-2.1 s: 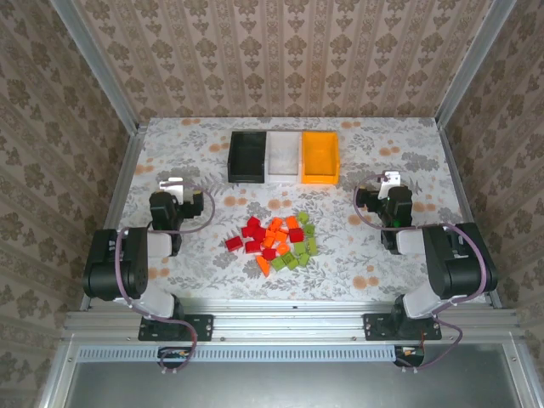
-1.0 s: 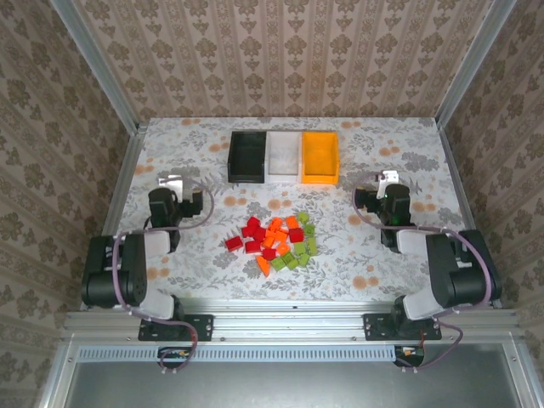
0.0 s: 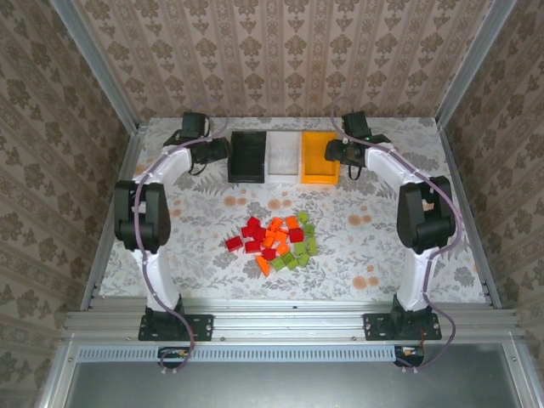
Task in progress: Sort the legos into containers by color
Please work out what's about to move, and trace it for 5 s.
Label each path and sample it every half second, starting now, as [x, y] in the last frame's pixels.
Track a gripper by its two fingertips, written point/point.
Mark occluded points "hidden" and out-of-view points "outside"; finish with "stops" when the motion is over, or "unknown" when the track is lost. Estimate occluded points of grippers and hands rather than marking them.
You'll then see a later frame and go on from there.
black bin: [247, 156] [244, 164] [241, 173] [241, 182] stops
white bin: [283, 156] [280, 164] [278, 172] [280, 181] stops
yellow bin: [320, 157] [318, 164] [317, 172] [318, 181] stops
robot's left gripper: [213, 154]/[226, 150] [228, 163]/[235, 162] [223, 184]/[226, 184] [218, 191]/[230, 189] [197, 186]/[225, 180] [212, 245]/[235, 236] [212, 243]/[234, 233] [214, 246]/[236, 236] [216, 248]/[237, 236] [215, 251]/[237, 239] [208, 263]/[229, 249]
robot's right gripper: [332, 153]/[350, 157] [335, 166]/[340, 166] [333, 183]/[336, 183] [333, 187]/[341, 187] [321, 198]/[334, 197] [308, 249]/[321, 245] [309, 244]/[315, 242] [316, 217]/[322, 216] [307, 180]/[318, 180] [300, 187]/[311, 185] [266, 264]/[278, 256]

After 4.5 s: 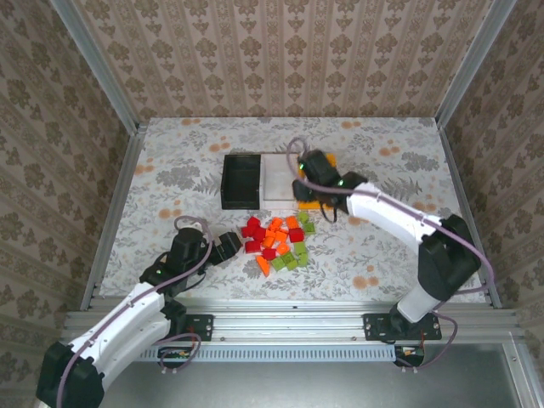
curved orange brick: [263, 265] hidden hidden hidden hidden hidden hidden hidden [272, 187] stops
robot's left gripper: [215, 251]/[237, 239] [208, 263]/[229, 249] [206, 264]/[226, 249] [206, 264]/[226, 249] [206, 264]/[226, 249] [205, 266]/[226, 250] [205, 264]/[226, 249] [207, 265]/[227, 250] [208, 265]/[228, 250] [181, 249]/[198, 228] [179, 245]/[190, 221]
robot's right gripper: [299, 188]/[310, 187] [266, 264]/[278, 257] [260, 266]/[272, 259] [253, 262]/[266, 255] [254, 264]/[266, 258] [256, 265]/[264, 260] [257, 247]/[263, 244] [271, 182]/[278, 180] [269, 180]/[280, 176] [225, 231]/[244, 220] [225, 246]/[243, 236]

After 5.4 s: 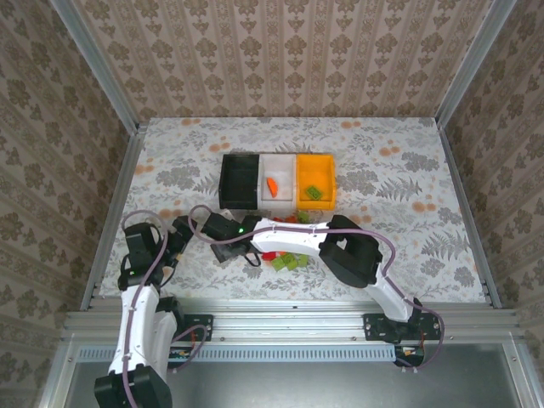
robot's left gripper: [181, 245]/[193, 223] [182, 246]/[194, 224] [182, 246]/[195, 225] [198, 245]/[211, 226] [203, 250]/[218, 232] [202, 251]/[217, 233] [218, 253]/[236, 239] [237, 251]/[259, 241] [235, 246]/[256, 236] [229, 250]/[250, 239] [224, 249]/[245, 238]
robot's right gripper: [223, 249]/[242, 238] [220, 250]/[238, 240] [224, 244]/[235, 238] [230, 174]/[242, 171] [234, 182]/[246, 178] [231, 185]/[247, 179] [275, 213]/[291, 207] [299, 255]/[317, 253] [299, 255]/[311, 254] [302, 255]/[308, 255] [313, 214]/[319, 214]

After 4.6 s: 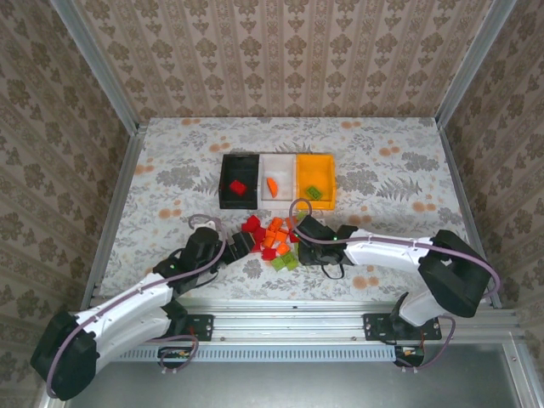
small red brick: [247, 228] [247, 228] [247, 228] hidden hidden hidden hidden hidden hidden hidden [238, 180]
robot's left gripper: [229, 250]/[250, 239] [219, 247]/[239, 234] [204, 243]/[220, 226] [225, 244]/[247, 233] [233, 228]/[261, 225] [240, 225]/[258, 225] [243, 224]/[256, 224] [243, 219]/[256, 220] [237, 179]/[250, 178] [230, 175]/[256, 174] [242, 239]/[267, 244]
robot's right gripper: [304, 254]/[311, 254] [313, 196]/[319, 196] [306, 180]/[319, 179] [297, 198]/[312, 194] [309, 215]/[326, 211] [313, 222]/[331, 218] [315, 222]/[333, 219] [315, 222]/[333, 218] [317, 221]/[334, 218] [317, 219]/[335, 216] [317, 228]/[335, 225]

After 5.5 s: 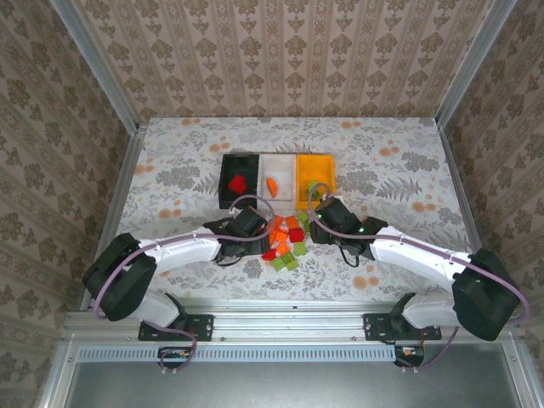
robot's left gripper: [241, 245]/[263, 243] [239, 246]/[257, 245] [241, 243]/[254, 242] [241, 229]/[254, 228] [234, 176]/[247, 175] [231, 170]/[258, 168] [214, 236]/[239, 229] [206, 253]/[226, 244] stops
robot's right gripper: [316, 228]/[334, 226] [317, 229]/[334, 227] [317, 229]/[334, 226] [316, 229]/[333, 227] [316, 230]/[333, 227] [315, 231]/[332, 228] [287, 264]/[303, 256] [282, 272]/[296, 264] [285, 267]/[299, 260] [280, 265]/[293, 258] [285, 253]/[294, 249]

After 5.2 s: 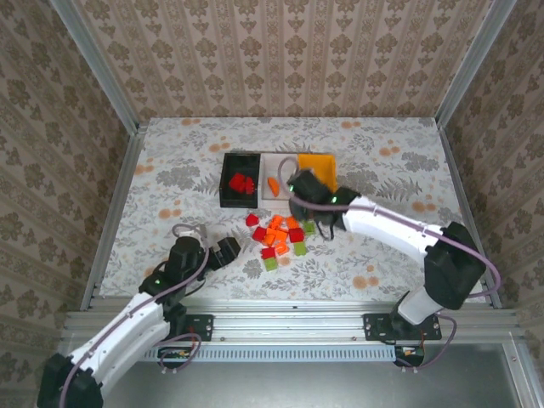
square green brick: [271, 263] [271, 263] [271, 263] [271, 263] hidden hidden hidden hidden [308, 193] stops
robot's left gripper: [217, 254]/[237, 244] [233, 255]/[254, 246] [233, 254]/[255, 245] [224, 250]/[246, 240] [211, 252]/[232, 239] [212, 253]/[233, 240] [238, 251]/[262, 242] [238, 250]/[263, 243] [241, 246]/[266, 239] [207, 251]/[228, 239] [212, 259]/[232, 245]
robot's right gripper: [296, 207]/[305, 205] [311, 178]/[320, 177] [307, 181]/[321, 179] [280, 225]/[297, 220] [263, 267]/[280, 260] [266, 268]/[274, 264] [302, 211]/[311, 209] [309, 178]/[317, 177] [307, 179]/[321, 177] [293, 245]/[307, 241] [295, 250]/[307, 247]

